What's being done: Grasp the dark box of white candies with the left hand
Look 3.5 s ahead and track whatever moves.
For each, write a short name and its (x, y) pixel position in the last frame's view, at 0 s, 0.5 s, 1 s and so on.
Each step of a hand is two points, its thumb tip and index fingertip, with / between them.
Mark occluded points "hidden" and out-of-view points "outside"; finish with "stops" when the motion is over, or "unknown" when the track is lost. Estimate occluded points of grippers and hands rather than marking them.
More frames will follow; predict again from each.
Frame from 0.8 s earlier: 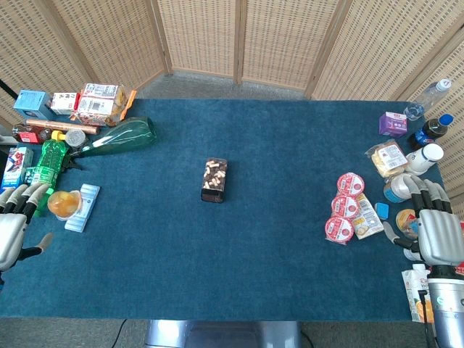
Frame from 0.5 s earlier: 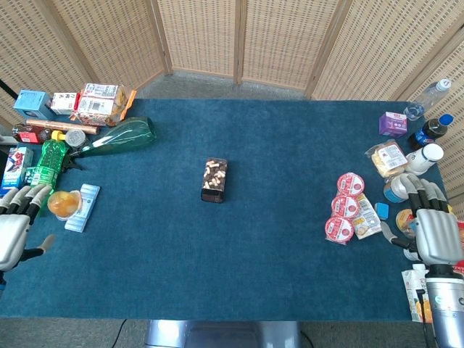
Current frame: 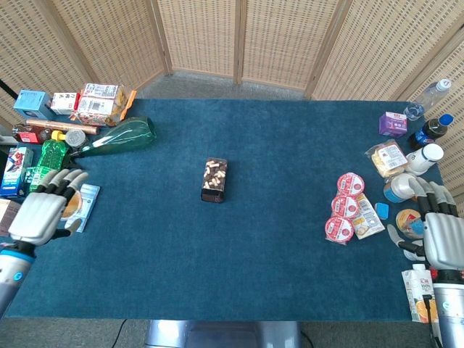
dark box of white candies: (215, 180) (215, 180) (215, 180) (215, 180) (221, 180) (224, 182) (213, 178) (184, 158)
left hand: (79, 221)/(86, 174) (120, 202)/(137, 162) (166, 197)/(187, 161) (192, 191)/(214, 158) (212, 193)/(235, 162) (215, 197)/(236, 172) (208, 191)/(222, 168) (179, 174)/(190, 144)
right hand: (389, 226)/(411, 180) (405, 232)/(431, 184) (410, 233)/(437, 187) (423, 241)/(452, 193) (438, 247)/(462, 198) (447, 250)/(463, 202) (441, 247)/(463, 199) (423, 242)/(452, 195)

